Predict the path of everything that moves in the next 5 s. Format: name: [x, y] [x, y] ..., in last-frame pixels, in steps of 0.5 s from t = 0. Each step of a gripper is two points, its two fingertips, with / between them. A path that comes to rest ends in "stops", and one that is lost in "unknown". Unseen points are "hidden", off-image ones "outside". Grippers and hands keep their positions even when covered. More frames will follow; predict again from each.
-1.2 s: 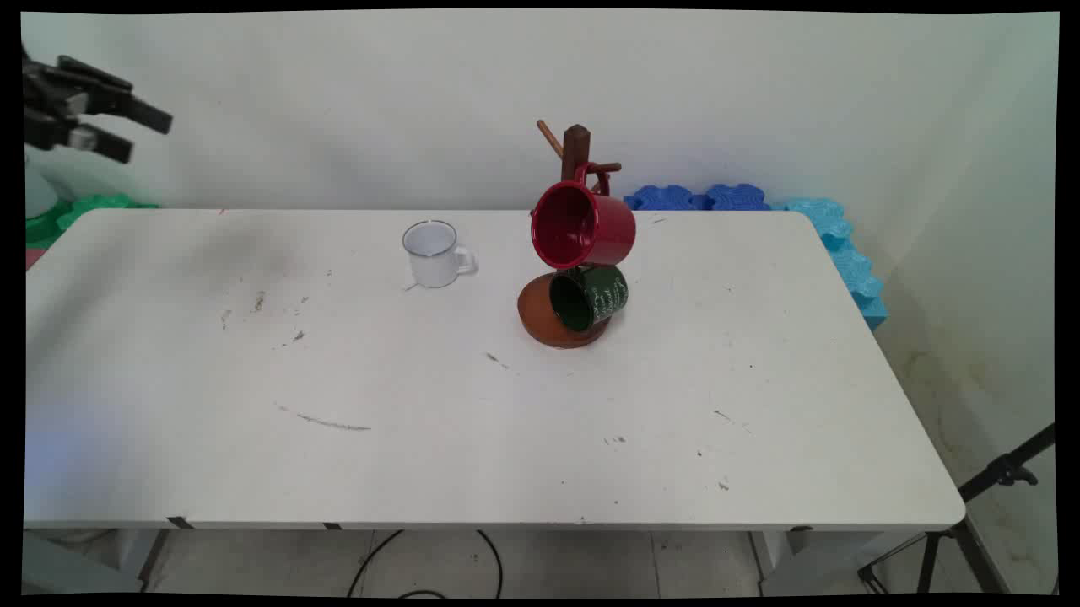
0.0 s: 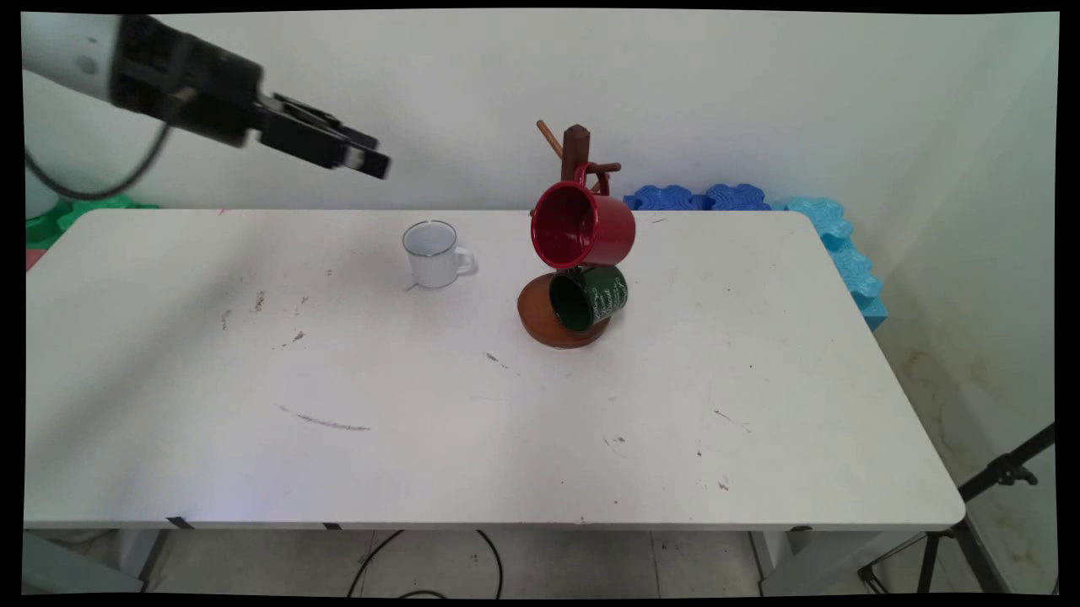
red mug: [582, 223] [582, 223] [582, 223] [582, 223] [583, 223] [585, 223] [586, 223] [595, 221] [609, 217] [625, 211] [623, 207]
robot gripper: [386, 169]/[376, 145] [464, 210]/[443, 181] [537, 247]/[505, 212] [590, 270]/[552, 231] [616, 271]/[578, 237] [616, 264]/[587, 239] [616, 257]/[597, 242] [624, 251]/[610, 240] [638, 246]/[624, 234] [652, 241]/[639, 230] [646, 241]/[633, 229]

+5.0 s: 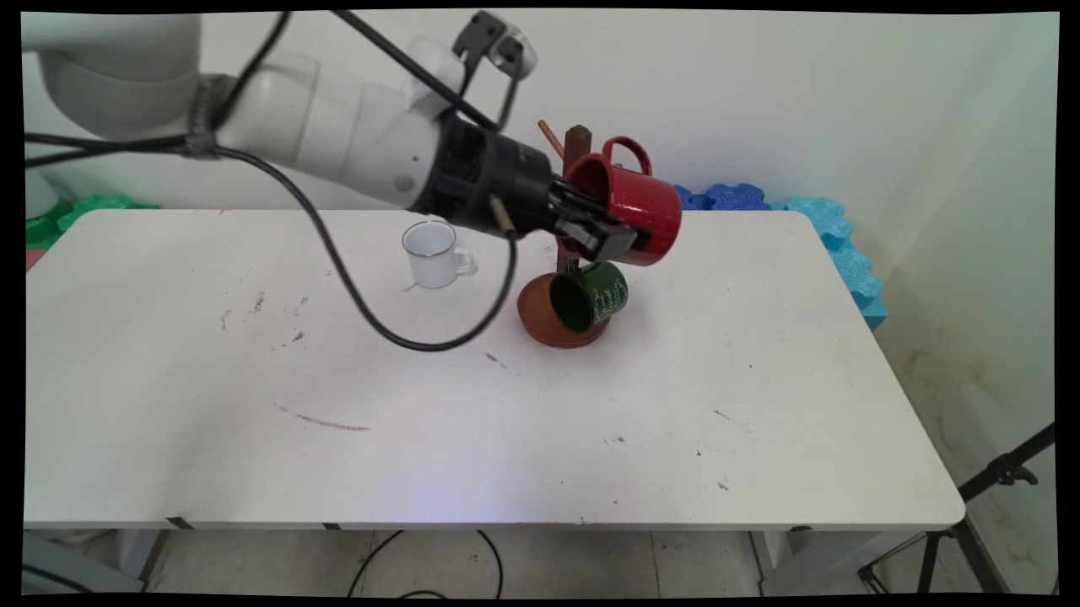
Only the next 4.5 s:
red mug: [623, 207] [558, 205] [479, 224] [402, 264] [359, 295] [353, 303] [364, 300] [374, 301] [384, 307] [390, 312]
robot gripper: [646, 241]/[633, 229] [573, 241]/[565, 229] [483, 263]/[479, 250] [394, 304]/[395, 290] [346, 331]/[348, 318] [337, 338]/[340, 326] [349, 333]/[353, 323] [360, 332]/[364, 322] [368, 336]/[372, 326] [373, 339]/[378, 329]

